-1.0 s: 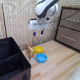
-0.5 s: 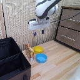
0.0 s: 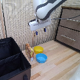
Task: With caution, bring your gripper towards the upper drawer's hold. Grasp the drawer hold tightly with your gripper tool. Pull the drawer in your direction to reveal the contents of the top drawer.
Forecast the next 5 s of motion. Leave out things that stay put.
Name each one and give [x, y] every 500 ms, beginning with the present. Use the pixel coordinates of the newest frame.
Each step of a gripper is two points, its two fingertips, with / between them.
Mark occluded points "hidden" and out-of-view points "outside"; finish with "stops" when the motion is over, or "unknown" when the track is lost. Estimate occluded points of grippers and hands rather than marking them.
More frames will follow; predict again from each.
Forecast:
gripper: [44, 31]/[38, 34] [46, 29]/[40, 33] [48, 28]/[42, 33] [49, 28]/[44, 33] [49, 27]/[46, 33] [53, 22]/[49, 29] [60, 20]/[56, 27] [67, 17]/[63, 24] [74, 17]/[70, 24] [79, 18]/[75, 25] [79, 20]/[77, 23]

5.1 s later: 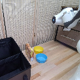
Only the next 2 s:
brown fabric drawer with braided handle: [72, 20] [71, 21] [70, 22] [68, 23] [67, 24]
gripper: [79, 20]/[77, 22] [76, 21]/[76, 22] [70, 23]/[70, 24] [64, 25]/[64, 27] [65, 24]/[64, 27]

